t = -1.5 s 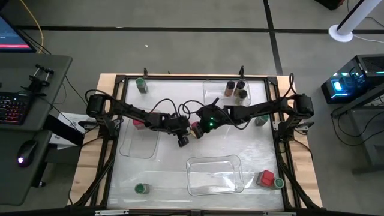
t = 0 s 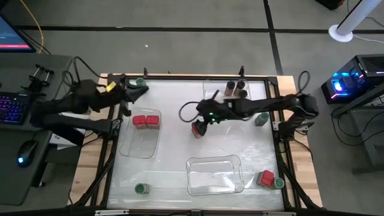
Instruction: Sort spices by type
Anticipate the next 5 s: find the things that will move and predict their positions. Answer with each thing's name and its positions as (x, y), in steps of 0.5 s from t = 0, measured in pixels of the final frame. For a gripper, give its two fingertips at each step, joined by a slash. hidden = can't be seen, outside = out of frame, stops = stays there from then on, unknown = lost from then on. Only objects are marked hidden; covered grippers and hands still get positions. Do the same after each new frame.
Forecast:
robot's left gripper: (149, 87)/(149, 87) (151, 91)/(151, 91) (152, 92)/(152, 92) (152, 92)/(152, 92) (152, 92)/(152, 92) (152, 92)/(152, 92) (168, 97)/(170, 101) (195, 109)/(193, 120) (201, 124)/(195, 132) (199, 126)/(192, 134) (197, 127)/(193, 133)
robot's right gripper: (193, 124)/(198, 115) (192, 126)/(201, 120) (192, 129)/(201, 123) (193, 133)/(201, 127) (193, 134)/(200, 127) (192, 130)/(198, 120) (207, 118)/(213, 106) (236, 114)/(246, 105) (236, 123)/(246, 116) stops

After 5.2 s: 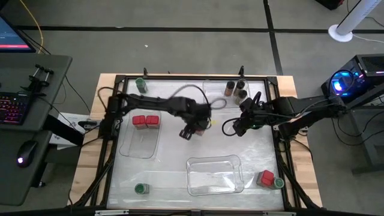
red-lidded spice jar: (199, 127) (167, 115) (142, 127) (140, 130) stops
robot's left gripper: (199, 122)/(196, 129) (168, 104)/(168, 112) (138, 123)/(140, 130) (135, 124)/(136, 131) (136, 126)/(136, 133) (149, 124)/(149, 131) (145, 127)/(145, 134) (138, 124)/(137, 133) (137, 117)/(137, 129) (147, 130)/(147, 131) (144, 131)/(144, 131)
robot's right gripper: (234, 123)/(243, 114) (229, 116)/(239, 108) (228, 112)/(238, 104) stops

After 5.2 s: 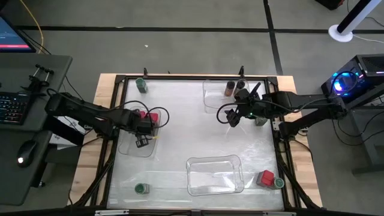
red-lidded spice jar: (265, 179) (265, 179) (265, 179) (265, 179) (265, 179) (265, 179) (265, 179) (261, 171) (258, 163) (242, 144) (212, 131)
robot's left gripper: (144, 130)/(144, 130) (136, 133)/(136, 133) (132, 132)/(132, 132) (129, 129)/(129, 129) (129, 136)/(129, 136) (157, 122)/(157, 122) (173, 109)/(173, 109) (174, 106)/(174, 106) (174, 107)/(174, 107) (173, 108)/(173, 108) (169, 114)/(169, 114)
robot's right gripper: (225, 112)/(234, 103) (225, 111)/(234, 103) (224, 111)/(233, 103) (224, 111)/(233, 103) (225, 116)/(234, 109) (239, 138)/(244, 130) (260, 179)/(260, 179) (267, 183)/(267, 182) (266, 168)/(266, 168) (244, 139)/(244, 139) (215, 129)/(215, 129)

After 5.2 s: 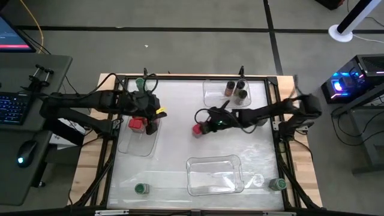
red-lidded spice jar: (199, 130) (194, 130) (193, 130) (193, 130) (193, 130) (193, 130) (180, 128) (164, 126) (150, 125) (150, 129) (149, 129)
robot's left gripper: (166, 115)/(166, 115) (165, 114)/(165, 114) (177, 113)/(178, 121) (195, 113)/(199, 125) (190, 119)/(197, 130) (191, 123)/(196, 133) (190, 115)/(192, 121) (146, 108)/(147, 116) (147, 123)/(146, 131) stops
robot's right gripper: (200, 128)/(200, 128) (179, 122)/(179, 122) (216, 105)/(216, 105) (246, 104)/(246, 104) (245, 107)/(245, 107) stops

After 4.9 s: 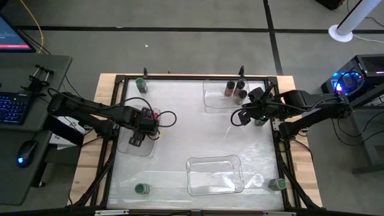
robot's left gripper: (149, 125)/(146, 133) (149, 122)/(146, 131) (149, 120)/(146, 129) (149, 122)/(145, 132) (150, 116)/(145, 127) (150, 116)/(151, 128) (175, 118)/(175, 130) (182, 84)/(188, 94) (178, 91)/(184, 100) stops
robot's right gripper: (242, 106)/(242, 106) (242, 106)/(242, 106) (242, 106)/(242, 106) (242, 106)/(242, 106) (242, 106)/(242, 106) (242, 106)/(242, 106) (241, 111)/(241, 111) (250, 129)/(253, 127) (258, 120)/(270, 117) (255, 117)/(267, 116) (253, 118)/(264, 116)

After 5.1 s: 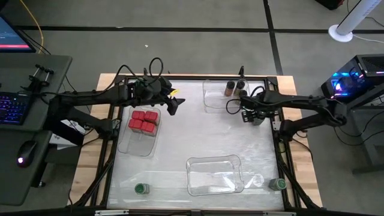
green-lidded spice jar: (259, 119) (258, 117) hidden hidden hidden hidden hidden hidden (229, 161) stops
robot's right gripper: (252, 119)/(264, 116) (254, 119)/(262, 117) (230, 128)/(234, 123) (226, 170)/(227, 162) (228, 168)/(229, 160) (230, 168)/(231, 158) (234, 163)/(234, 153) (236, 155)/(237, 145) (265, 171)/(269, 162) (277, 186)/(283, 178) (278, 185)/(284, 177)

